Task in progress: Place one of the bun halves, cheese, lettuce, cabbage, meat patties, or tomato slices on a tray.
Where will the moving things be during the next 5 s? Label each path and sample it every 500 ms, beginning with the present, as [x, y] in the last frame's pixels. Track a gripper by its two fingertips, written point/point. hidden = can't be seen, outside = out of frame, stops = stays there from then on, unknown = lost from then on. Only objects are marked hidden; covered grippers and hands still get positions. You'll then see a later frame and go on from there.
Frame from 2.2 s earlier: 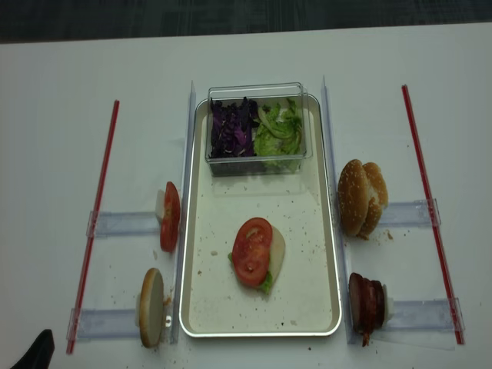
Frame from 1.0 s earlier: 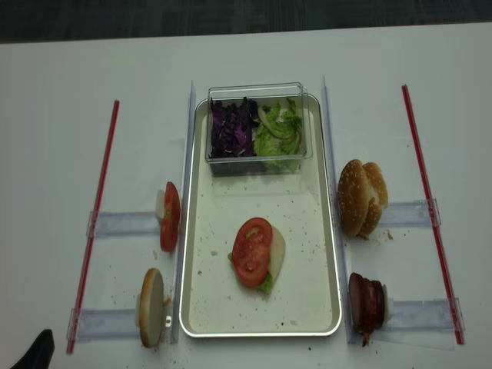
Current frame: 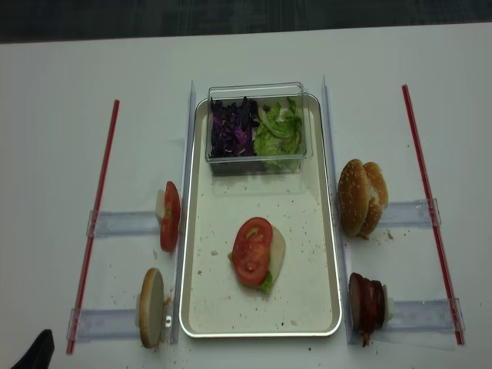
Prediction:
right gripper: outside outside outside outside outside [430, 286]/[477, 281] [396, 303]/[440, 296] [360, 308]/[404, 300] [340, 299]/[384, 292] [338, 299]/[377, 292] [340, 301]/[372, 294]

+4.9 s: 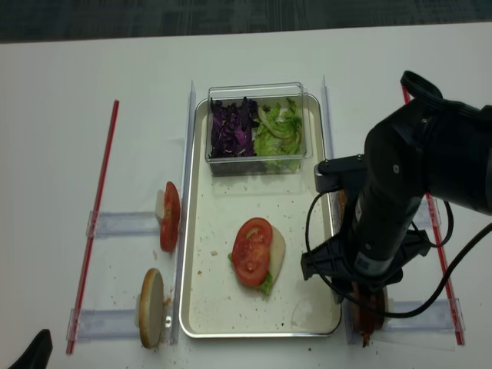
round pink meat slice: [356, 301] [356, 302] [357, 303] [357, 303] [357, 303] [357, 302] [357, 294] [343, 282] [328, 270] [301, 250] [285, 216]
right gripper: [338, 301]/[374, 294] [344, 299]/[369, 294] [350, 296]/[364, 294] [354, 294]/[361, 294] [354, 294]/[361, 294] [356, 286]/[362, 286] [355, 274]/[361, 274] [341, 266]/[347, 266] [327, 258]/[332, 258] [301, 241]/[307, 241] [285, 203]/[290, 207]

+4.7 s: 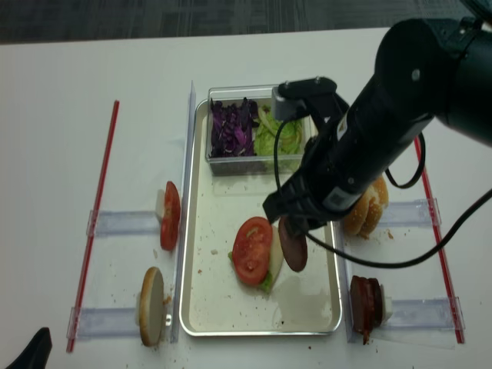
round pink meat slice: [293, 242] [281, 205] [268, 250] [261, 252] [256, 248] [251, 242] [251, 243] [251, 242] [251, 244] [253, 245] [254, 252]
right gripper: [292, 234]/[298, 234] [282, 190]/[286, 196] [271, 235]/[275, 241] [264, 237]/[268, 244] [260, 233]/[263, 240] [256, 228]/[259, 234] [256, 228]/[259, 235] [256, 228]/[259, 235] [256, 230]/[259, 236] [258, 231]/[261, 238] [259, 238]/[262, 244]

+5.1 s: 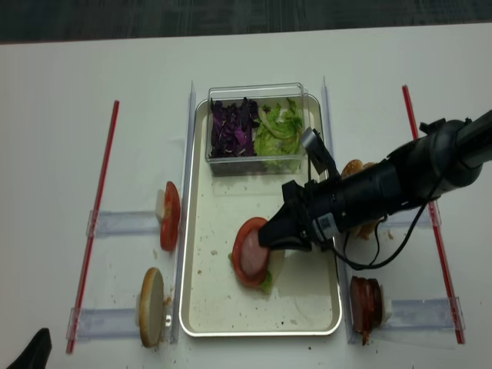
right gripper: [259, 240]/[262, 246] [257, 238]/[261, 245] [258, 239]/[261, 246] [257, 234]/[263, 243] [258, 228]/[267, 240] [263, 218]/[274, 237] [265, 210]/[277, 229] [267, 202]/[280, 220] [269, 191]/[284, 206] [277, 194]/[295, 206] [293, 184]/[315, 190]

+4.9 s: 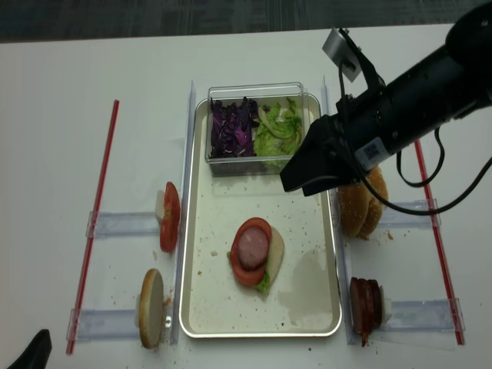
right gripper: [284, 185]/[304, 193] [340, 174]/[368, 173] [408, 166]/[441, 160] [440, 160]/[475, 153] [439, 158]/[475, 153] [436, 162]/[484, 155] [439, 159]/[490, 150] [444, 148]/[490, 139] outside outside outside

